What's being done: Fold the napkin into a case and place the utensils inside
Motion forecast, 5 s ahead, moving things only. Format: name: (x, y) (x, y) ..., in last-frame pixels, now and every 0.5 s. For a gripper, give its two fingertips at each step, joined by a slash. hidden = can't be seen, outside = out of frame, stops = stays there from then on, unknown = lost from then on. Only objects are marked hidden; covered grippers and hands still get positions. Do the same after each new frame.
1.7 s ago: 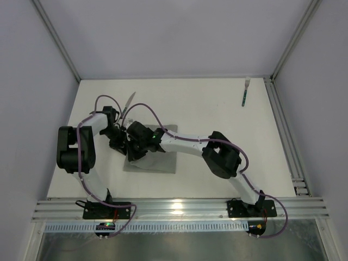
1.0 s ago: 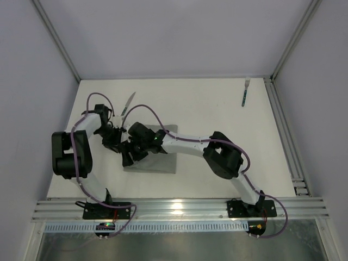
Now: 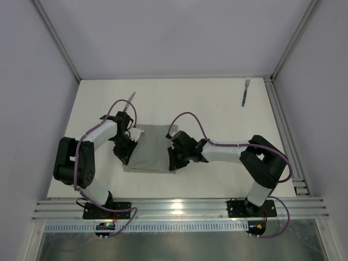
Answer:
grey cloth napkin: (152, 149) (151, 150) (151, 151) (152, 152) (156, 153) (161, 156) stops
robot's left gripper: (126, 163)/(127, 164) (122, 169)/(125, 170) (120, 162)/(126, 166) (120, 164)/(126, 168) (120, 164)/(126, 168) (120, 163)/(126, 167) (120, 163)/(126, 167) (119, 164)/(125, 167) (119, 163)/(125, 167) (121, 163)/(127, 166) (127, 162)/(131, 165)
robot's right gripper: (170, 169)/(171, 169) (171, 171)/(172, 171) (173, 131)/(182, 131) (172, 133)/(175, 133) (182, 139)/(182, 139) (191, 146)/(195, 148) (178, 150)/(186, 147) (160, 174)/(163, 169) (157, 180)/(160, 175) (161, 181)/(164, 177) (163, 179)/(163, 178)

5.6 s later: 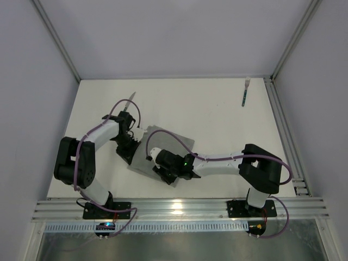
grey cloth napkin: (162, 156) (162, 156) (162, 156) (161, 157) (160, 159) (159, 161) stops
robot's left gripper: (131, 164)/(131, 164) (131, 164)/(131, 164) (132, 165)/(132, 165) (131, 164)/(131, 164) (127, 168)/(127, 168) (124, 172)/(125, 173) (130, 160)/(130, 160) (129, 176)/(129, 176) (128, 177)/(128, 177) (127, 175)/(128, 176) (138, 129)/(142, 131)
robot's right gripper: (163, 180)/(165, 176) (163, 180)/(166, 175) (165, 177)/(165, 177) (163, 176)/(163, 176) (165, 183)/(165, 183) (163, 189)/(168, 182) (151, 175)/(151, 175) (157, 183)/(157, 183) (172, 155)/(172, 155) (183, 148)/(183, 148) (181, 139)/(181, 139)

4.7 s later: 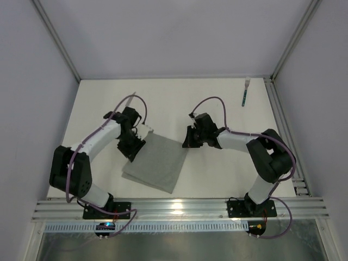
robot's left gripper: (128, 158)/(133, 161) (144, 128)/(148, 130) (146, 128)/(149, 130) (148, 132)/(149, 133) (147, 134)/(148, 135) (149, 134)/(149, 134) (148, 132)/(148, 132) (154, 148)/(154, 148) (164, 165)/(164, 165) (172, 178)/(172, 178) (176, 183)/(176, 183)
robot's right gripper: (183, 146)/(183, 146) (182, 140)/(182, 140) (183, 143)/(183, 143) (183, 143)/(183, 143) (183, 143)/(183, 143) (184, 143)/(184, 143) (183, 144)/(183, 144) (182, 146)/(182, 146) (184, 151)/(184, 151) stops

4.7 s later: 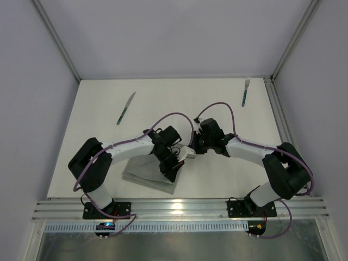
robot's left gripper: (174, 182)/(174, 182) (175, 182)/(176, 186) (159, 164)/(160, 166) (123, 167)/(124, 169) (122, 172)/(124, 174) (121, 166)/(125, 169) (125, 172)/(128, 175) (125, 177)/(125, 177) stops
robot's right gripper: (186, 152)/(186, 152) (181, 154)/(181, 154) (177, 162)/(177, 162) (167, 181)/(169, 178) (170, 191)/(173, 187) (172, 190)/(173, 187) stops

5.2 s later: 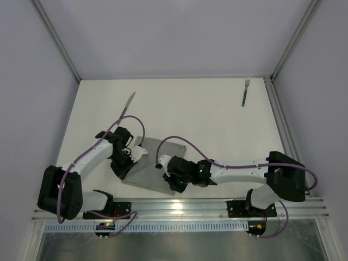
grey cloth napkin: (154, 164) (152, 166) (152, 166) (152, 166) (152, 166) (152, 166) (156, 160) (159, 155) (160, 151) stops
robot's left gripper: (123, 179)/(123, 179) (121, 181)/(121, 181) (121, 175)/(123, 180) (118, 164)/(125, 172) (124, 146)/(131, 151) (130, 145)/(137, 150) (128, 164)/(133, 171) (142, 150)/(145, 160) (140, 168)/(140, 181) (142, 173)/(141, 181) (142, 172)/(142, 180)
robot's right gripper: (171, 188)/(172, 188) (164, 188)/(165, 188) (171, 158)/(180, 154) (179, 151)/(190, 149) (181, 149)/(184, 149) (181, 151)/(185, 151) (181, 145)/(181, 145) (179, 128)/(185, 129) (185, 153)/(188, 153) (185, 164)/(188, 164) (184, 164)/(185, 164)

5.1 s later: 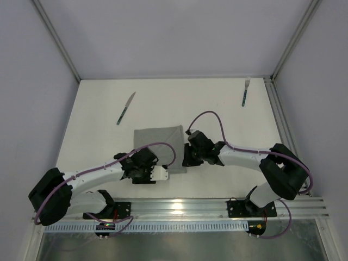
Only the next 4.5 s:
robot's right gripper: (183, 164)/(185, 164) (181, 163)/(184, 162) (181, 165)/(184, 164) (181, 165)/(185, 165) (182, 165)/(182, 165) (181, 166)/(181, 166) (186, 174)/(186, 174) (184, 167)/(184, 167) (186, 168)/(186, 168) (186, 169)/(189, 168)

